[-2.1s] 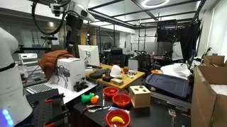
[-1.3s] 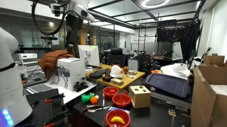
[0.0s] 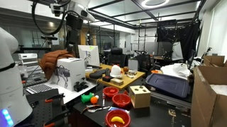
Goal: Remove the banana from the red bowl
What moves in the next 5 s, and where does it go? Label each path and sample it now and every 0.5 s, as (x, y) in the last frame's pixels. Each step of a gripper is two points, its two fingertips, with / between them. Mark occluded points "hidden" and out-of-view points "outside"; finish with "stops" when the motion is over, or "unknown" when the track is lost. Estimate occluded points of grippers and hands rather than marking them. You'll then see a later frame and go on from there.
gripper: (70, 52)/(68, 48) (70, 52)/(68, 48) (70, 52)/(68, 48) (70, 52)/(68, 48) (70, 52)/(68, 48) (70, 52)/(68, 48) (79, 52)/(75, 50) (97, 56)/(91, 54) (110, 68)/(104, 65) (116, 75)/(111, 70) (118, 89)/(115, 83)

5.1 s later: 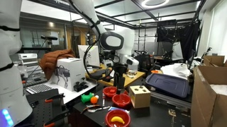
gripper: (118, 93)/(115, 86) (120, 98)/(116, 91) (118, 106)/(115, 98) (119, 118)/(117, 108) (118, 120)/(116, 110) (118, 123)/(116, 113) (118, 122)/(117, 112) (118, 123)/(119, 113) (119, 124)/(120, 114) (117, 126)/(118, 117) outside/(118, 117)

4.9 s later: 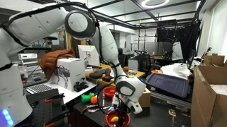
yellow toy banana: (118, 120) (117, 122) (118, 123) (116, 110) (113, 98) (111, 94) (110, 99) (109, 102) (106, 101) (103, 107) (100, 109)
gripper: outside/(118, 117) (117, 126)/(118, 119) (118, 125)/(118, 121) (119, 115)/(119, 112) (114, 100)/(113, 97) (110, 94)/(108, 92) (108, 97)/(106, 95) (109, 104)/(107, 102) (106, 102)/(104, 100) (104, 109)/(102, 107) (100, 110)/(98, 108)

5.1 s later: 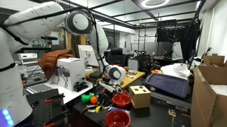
yellow toy banana: (100, 109) (99, 111) (98, 112) (98, 113) (99, 113) stops
gripper: (100, 110)/(98, 108) (99, 113)/(97, 110) (99, 113)/(97, 111) (102, 113)/(98, 110) (114, 105)/(107, 100) (122, 95)/(115, 89) (130, 85)/(122, 80) (128, 74)/(120, 70) (122, 64)/(115, 61) (119, 60)/(112, 58) (118, 56)/(110, 55)

